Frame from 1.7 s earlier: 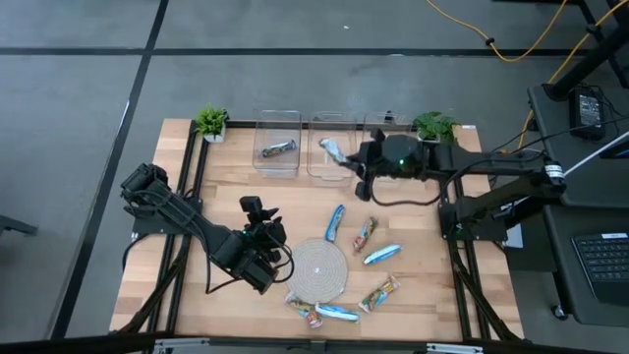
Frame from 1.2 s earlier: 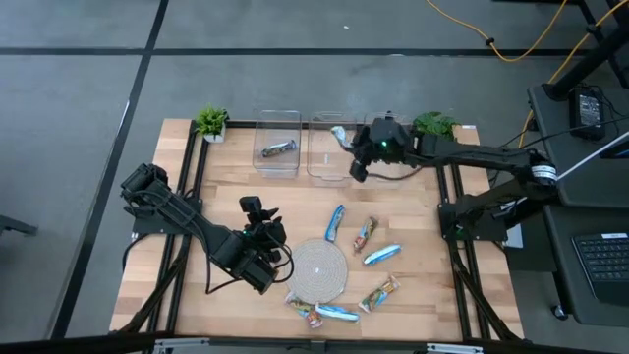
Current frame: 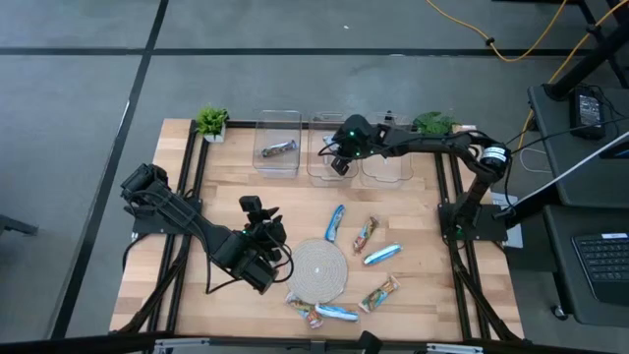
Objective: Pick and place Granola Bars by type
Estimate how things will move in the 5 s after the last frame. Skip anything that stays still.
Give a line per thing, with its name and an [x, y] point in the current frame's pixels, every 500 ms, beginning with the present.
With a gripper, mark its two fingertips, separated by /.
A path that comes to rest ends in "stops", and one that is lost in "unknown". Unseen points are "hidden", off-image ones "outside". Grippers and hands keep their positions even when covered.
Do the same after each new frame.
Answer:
red and green granola bar: hidden hidden hidden hidden hidden [272, 247] [272, 247] [276, 244] [280, 241] [284, 239] [288, 232]
robot's left gripper: [278, 207]/[281, 214] [278, 207]/[281, 214] [278, 207]/[281, 214] [277, 211]/[279, 218] [271, 233]/[272, 240] [273, 252]/[272, 259] [276, 255]/[273, 271] [278, 252]/[276, 268] [275, 259]/[274, 267] [282, 256]/[282, 257] [290, 249]/[290, 249]
robot's right gripper: [334, 153]/[335, 151] [333, 154]/[335, 151] [332, 155]/[336, 149] [330, 154]/[333, 146] [339, 187]/[340, 177] [344, 227]/[343, 216] [345, 230]/[344, 219] [345, 230]/[344, 219] [345, 230]/[344, 219] [345, 230]/[344, 219] [341, 234]/[340, 223]

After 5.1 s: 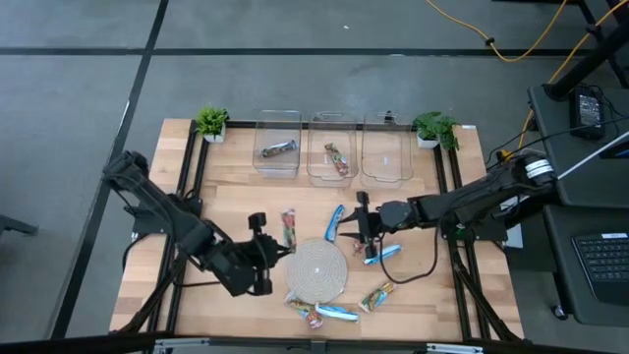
red and green granola bar: [289, 230] [295, 238] [300, 246] [306, 252] [309, 255] [309, 255] [309, 255] [309, 254] [308, 255] [310, 245] [321, 193]
robot's left gripper: [290, 250]/[290, 250] [290, 256]/[290, 256] [295, 266]/[295, 266] [302, 267]/[302, 267] [305, 272]/[305, 272] [304, 271]/[304, 272] [303, 269]/[303, 269] [302, 267]/[302, 267] [298, 262]/[297, 269] [280, 254]/[280, 264] [282, 259]/[283, 267]
robot's right gripper: [338, 234]/[337, 224] [330, 239]/[327, 222] [323, 239]/[320, 216] [322, 244]/[317, 221] [305, 248]/[300, 225] [305, 247]/[300, 231] [306, 250]/[302, 236] [305, 246]/[303, 240] [305, 245]/[304, 242] [308, 231]/[308, 229] [330, 178]/[330, 176]

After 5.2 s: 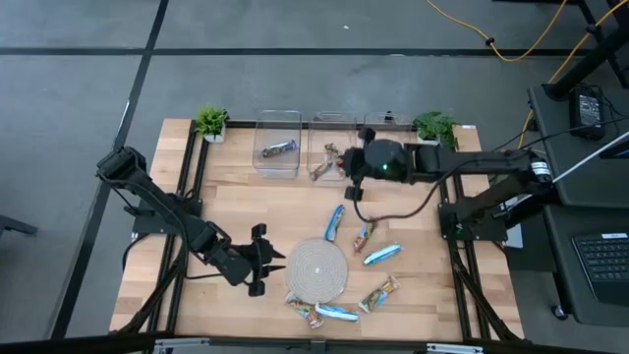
red and green granola bar: [324, 167] [327, 154] [329, 143] [329, 148] [329, 152] [329, 156] stops
robot's left gripper: [286, 258]/[286, 266] [287, 259]/[287, 266] [288, 259]/[287, 267] [288, 259]/[287, 267] [288, 259]/[287, 267] [288, 259]/[287, 267] [288, 259]/[287, 267] [289, 261]/[288, 269] [289, 260]/[289, 268] [287, 267]/[287, 275] [281, 281]/[279, 289]
robot's right gripper: [333, 161]/[334, 158] [340, 140]/[341, 138] [339, 140]/[340, 137] [338, 143]/[339, 141] [338, 147]/[338, 146] [338, 151]/[339, 149] [338, 153]/[340, 147] [341, 154]/[344, 144] [341, 147]/[345, 135] [354, 151]/[359, 139] [357, 207]/[358, 192]

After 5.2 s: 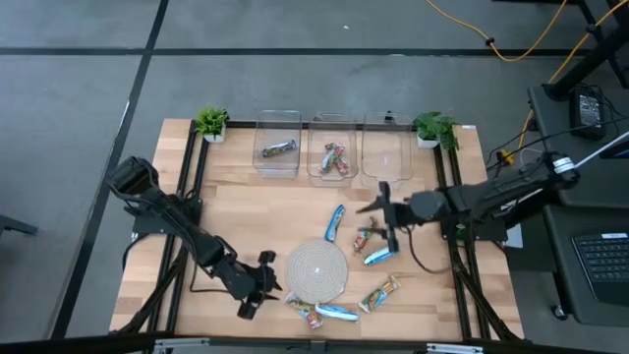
red and blue granola bar: [305, 310] [305, 310] [305, 310] [305, 310] [305, 310] [308, 308] [311, 307] [316, 276] [322, 237] [328, 201] [332, 176]
robot's left gripper: [283, 291]/[280, 299] [291, 296]/[286, 308] [294, 289]/[288, 307] [299, 291]/[293, 309] [296, 295]/[293, 305] [295, 303]/[293, 308] [300, 295]/[298, 300] [309, 258]/[308, 263] [312, 229]/[312, 233] [313, 181]/[314, 186] [315, 155]/[316, 159]
robot's right gripper: [358, 230]/[356, 214] [353, 256]/[349, 240] stops

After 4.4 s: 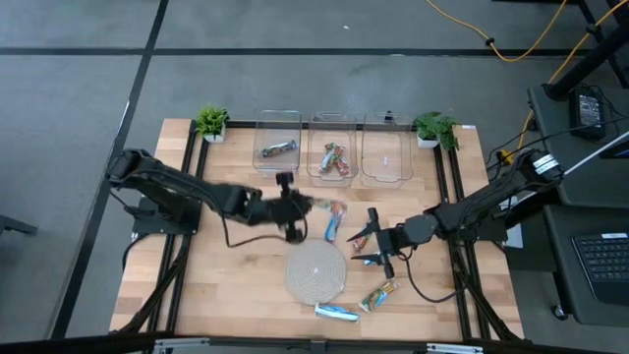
red and blue granola bar: [327, 206] [331, 181] [334, 156] [338, 131] [342, 135] [340, 140] [334, 137] [331, 133] [329, 136] stops
robot's left gripper: [313, 196]/[314, 201] [315, 158]/[317, 162] [320, 142]/[321, 146] [322, 128]/[324, 132] [329, 131]/[330, 134] [328, 137]/[330, 140] [323, 134]/[324, 137] [321, 131]/[323, 134] [321, 133]/[323, 136] [319, 132]/[322, 137] [319, 144]/[321, 150]

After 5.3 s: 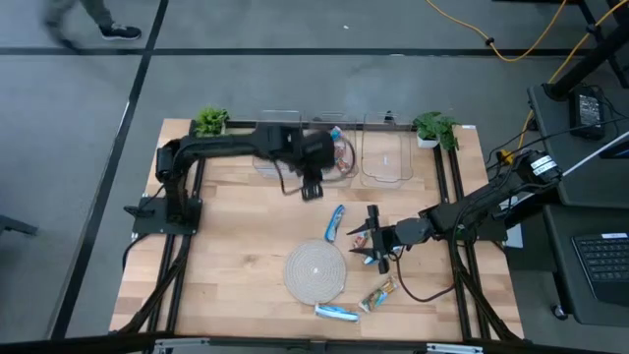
robot's left gripper: [321, 174]/[322, 179] [323, 206]/[323, 213] [322, 207]/[322, 214] [330, 215]/[330, 222] [332, 225]/[332, 241] [330, 229]/[330, 246] [330, 222]/[331, 238] [331, 224]/[332, 240] [333, 221]/[335, 234] [333, 226]/[333, 229] [324, 229]/[324, 229]

